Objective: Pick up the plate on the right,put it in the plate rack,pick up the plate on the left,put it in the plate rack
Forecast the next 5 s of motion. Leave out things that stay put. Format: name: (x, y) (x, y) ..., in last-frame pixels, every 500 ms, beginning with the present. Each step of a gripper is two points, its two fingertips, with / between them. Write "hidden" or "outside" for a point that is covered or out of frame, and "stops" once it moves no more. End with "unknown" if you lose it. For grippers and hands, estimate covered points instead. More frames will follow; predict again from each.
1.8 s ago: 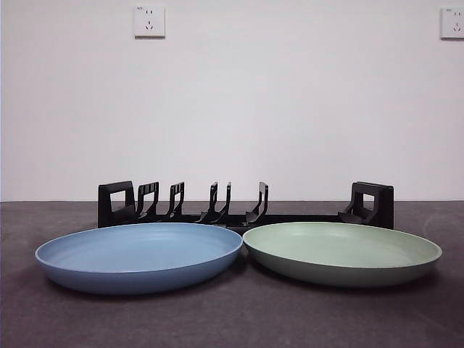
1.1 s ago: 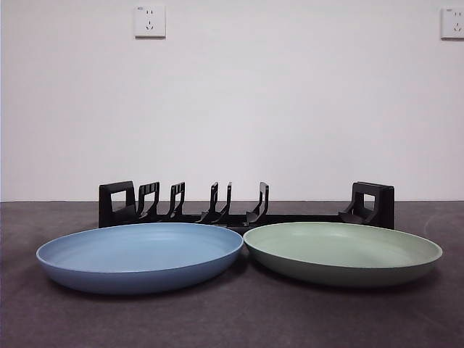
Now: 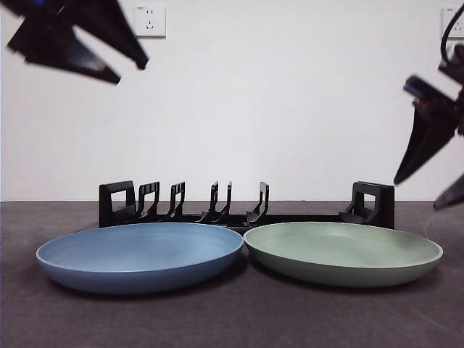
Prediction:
green plate: (342, 254) (342, 254) (344, 250) (349, 198) (332, 149) (329, 138) (325, 139) (291, 133) (237, 118) (190, 105) (167, 101)
left gripper: (144, 67)/(119, 81) (189, 26)/(164, 37) (185, 32)/(161, 41) (210, 20)/(189, 28) (280, 106)/(268, 116) (301, 147)/(290, 155) (306, 149)/(295, 156) (301, 133)/(291, 140) (270, 94)/(264, 101) (208, 63)/(204, 69) (180, 51)/(176, 56)
right gripper: (396, 183)/(434, 208) (410, 252)/(435, 267) (418, 247)/(425, 251) (423, 195)/(429, 199) (411, 149)/(416, 154) (409, 139)/(415, 145) (403, 133)/(411, 141) (382, 61)/(413, 88) outside outside outside

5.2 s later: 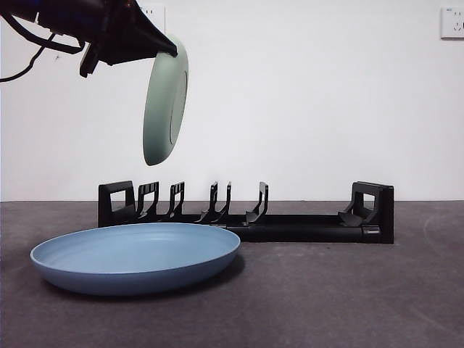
green plate: (165, 101) (171, 103) (170, 135) (167, 164) stops
blue plate: (136, 259) (136, 259) (136, 259) (136, 259) (136, 259) (136, 259) (136, 259) (140, 252) (162, 220) (221, 147) (273, 99)
left gripper: (177, 51)/(174, 56) (181, 53)/(178, 58) (183, 86)/(180, 91) (185, 117)/(179, 123) (184, 99)/(164, 115) (185, 15)/(165, 36) outside outside outside outside (278, 97)/(260, 111)
right gripper: outside (403, 7)/(461, 36) (402, 8)/(460, 36) (402, 9)/(459, 37) (393, 18)/(449, 49) (332, 65)/(379, 106) (237, 199)/(277, 227) (226, 236)/(255, 255) (257, 216)/(270, 224) (316, 152)/(323, 156) (370, 94)/(379, 101)

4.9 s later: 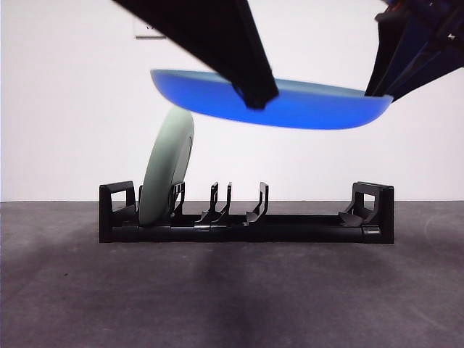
blue plate: (270, 100) (285, 95) (293, 79) (278, 45) (264, 60) (265, 79) (258, 116) (255, 140) (254, 156) (258, 168) (258, 168)
left gripper: (276, 94)/(258, 109) (285, 106)/(268, 117) (328, 64)/(314, 77) outside outside (282, 22)/(278, 27) (278, 58)/(274, 63) (277, 92)/(273, 97) (279, 108)/(275, 113) (290, 114)/(275, 123) (296, 91)/(272, 106)
right gripper: (367, 99)/(376, 105) (381, 76)/(392, 82) (370, 3)/(406, 9) outside outside outside outside outside outside outside outside

